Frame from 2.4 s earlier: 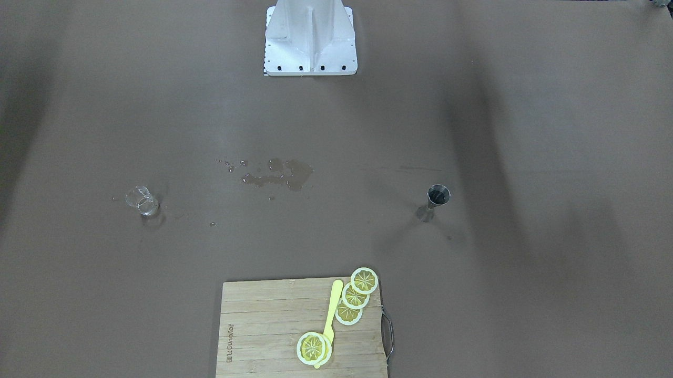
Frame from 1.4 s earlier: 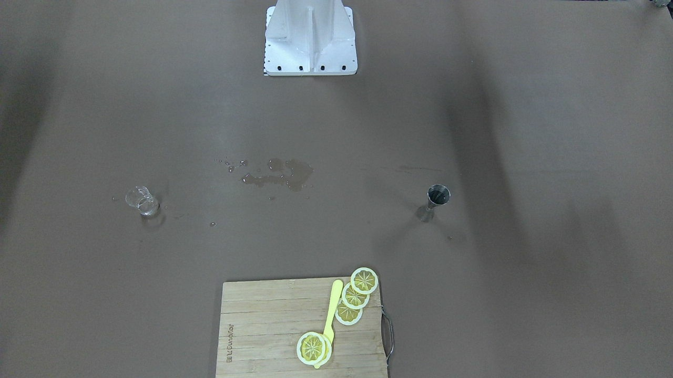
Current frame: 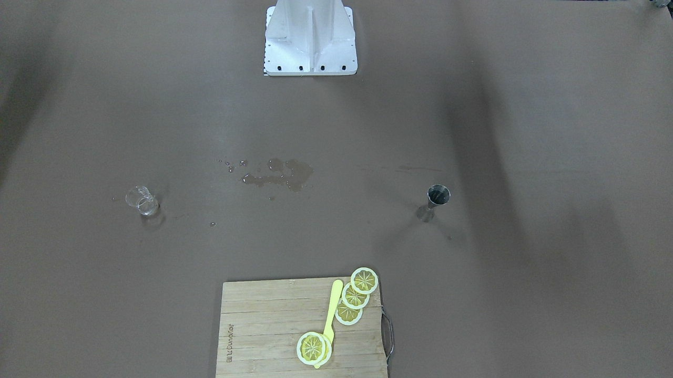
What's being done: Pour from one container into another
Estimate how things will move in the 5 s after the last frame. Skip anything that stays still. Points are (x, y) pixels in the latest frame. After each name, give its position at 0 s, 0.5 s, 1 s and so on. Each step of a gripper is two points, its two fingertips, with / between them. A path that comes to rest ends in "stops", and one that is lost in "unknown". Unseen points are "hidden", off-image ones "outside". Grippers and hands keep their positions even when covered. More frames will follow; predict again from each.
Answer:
robot's left gripper: outside outside outside outside outside outside outside outside/(664, 140) (615, 141)/(592, 154) (535, 141)/(507, 150) (476, 134)/(443, 136)
robot's right gripper: outside outside outside outside (31, 167)/outside (62, 174)/(36, 208) (90, 171)/(68, 205) (107, 164)/(89, 197) (118, 162)/(103, 196) (122, 169)/(109, 203) (119, 176)/(105, 210)

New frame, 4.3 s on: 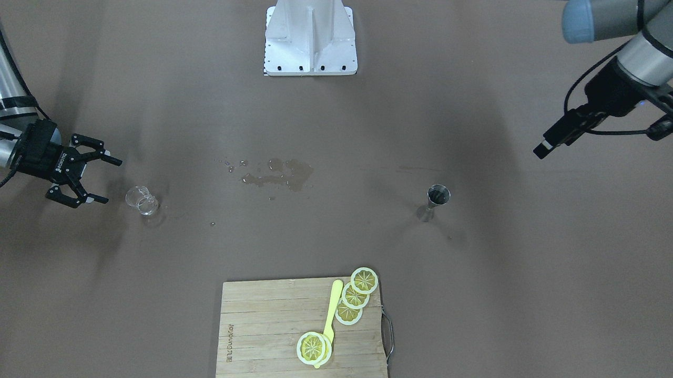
robot's left gripper: (565, 143)/(540, 155) (500, 136)/(468, 141) (448, 131)/(412, 130) (448, 138)/(411, 139) (446, 144)/(409, 145) (444, 153)/(408, 154) (444, 172)/(409, 173) (443, 189)/(408, 192) (445, 197)/(409, 201) (451, 199)/(415, 205) (450, 203)/(414, 209)
robot's right gripper: (121, 165)/(108, 200) (121, 174)/(108, 208) (117, 179)/(102, 213) (117, 180)/(100, 214) (114, 184)/(95, 218) (130, 184)/(112, 219) (142, 183)/(126, 216) (146, 184)/(130, 216) (150, 185)/(134, 216) stops

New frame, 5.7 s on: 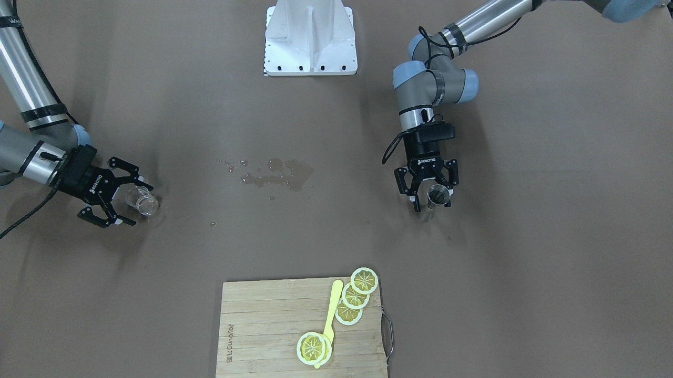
clear glass measuring cup: (142, 201) (142, 201) (142, 201) (139, 202) (135, 199) (131, 194) (127, 188) (108, 187) (87, 186) (80, 185) (75, 183)
steel jigger: (433, 203) (433, 203) (433, 203) (432, 203) (429, 203) (425, 203) (421, 203) (402, 199) (382, 195) (367, 189) (345, 175)
robot's left gripper: (448, 206)/(419, 211) (445, 208)/(422, 212) (444, 210)/(424, 214) (440, 212)/(423, 215) (434, 212)/(426, 213) (439, 214)/(429, 214) (427, 216)/(416, 215) (397, 213)/(387, 210) (380, 210)/(371, 206) (371, 204)/(362, 199) (344, 191)/(336, 185)
robot's right gripper: (151, 191)/(135, 223) (152, 193)/(136, 223) (152, 196)/(139, 222) (153, 200)/(144, 218) (141, 200)/(132, 219) (147, 191)/(137, 212) (144, 183)/(134, 205) (123, 185)/(111, 207) (101, 182)/(88, 204) stops

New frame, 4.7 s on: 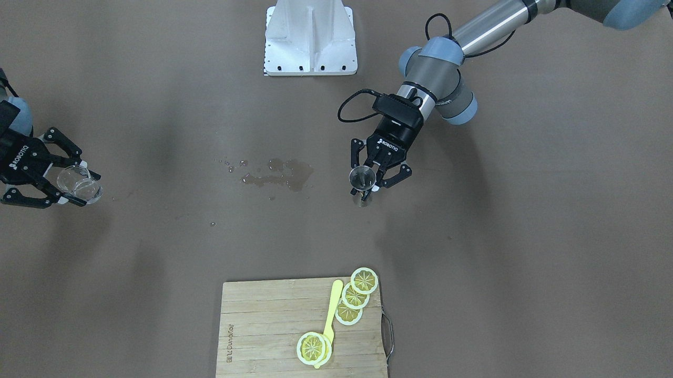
clear glass measuring cup: (79, 185) (73, 181) (66, 178) (60, 174) (98, 139) (139, 102) (175, 73) (190, 81) (205, 90) (213, 94) (213, 94)
steel jigger: (362, 186) (332, 167) (302, 149) (272, 130) (270, 126) stops
robot's left gripper: (363, 200)/(354, 195) (328, 185)/(321, 179) (291, 164)/(286, 157) (267, 144)/(263, 137) (263, 130)/(260, 123) (266, 130)/(263, 124) stops
robot's right gripper: (98, 180)/(86, 202) (92, 179)/(79, 201) (77, 173)/(65, 194) (79, 170)/(66, 192) (112, 136)/(101, 158) (168, 80)/(160, 101) (189, 75)/(181, 95) (204, 89)/(198, 108) (212, 95)/(208, 113) stops

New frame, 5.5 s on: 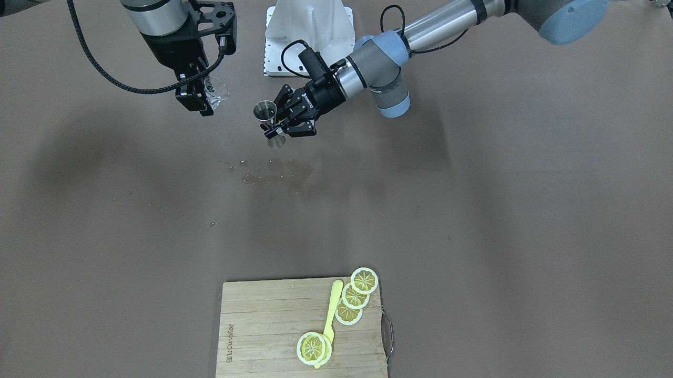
clear glass measuring cup: (213, 94) (219, 92) (223, 89) (224, 85) (224, 82) (227, 82) (229, 84) (231, 87) (233, 89) (235, 93) (236, 95)
robot's right gripper: (210, 96)/(208, 115) (209, 92)/(208, 111) (219, 91)/(217, 111) (221, 89)/(220, 109) (218, 84)/(216, 104) (219, 82)/(217, 102) (228, 86)/(226, 105) (226, 84)/(224, 104) (227, 86)/(224, 106) (232, 90)/(229, 111) (233, 93)/(230, 113)

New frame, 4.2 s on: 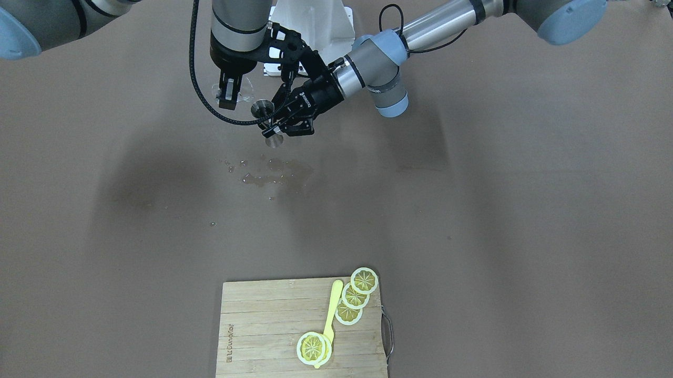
clear glass measuring cup: (233, 90) (236, 94) (236, 95) (236, 97) (236, 96) (237, 94) (244, 88) (245, 80) (218, 94) (192, 111) (178, 140)
steel jigger: (267, 123) (267, 123) (267, 123) (267, 123) (267, 123) (267, 123) (267, 123) (268, 123) (274, 128) (285, 134) (325, 143)
robot's left gripper: (263, 134)/(260, 127) (263, 134)/(260, 127) (263, 134)/(260, 127) (263, 134)/(260, 127) (263, 134)/(260, 127) (263, 134)/(260, 127) (264, 134)/(260, 128) (264, 134)/(260, 128) (265, 135)/(262, 128) (278, 146)/(274, 140) (316, 167)/(311, 160)
robot's right gripper: (229, 87)/(226, 107) (232, 91)/(229, 112) (233, 93)/(230, 113) (230, 92)/(227, 112) (229, 91)/(225, 111) (232, 89)/(228, 110) (240, 85)/(236, 105) (241, 78)/(239, 99) (225, 82)/(221, 103) (190, 112)/(185, 134) (163, 154)/(156, 179)

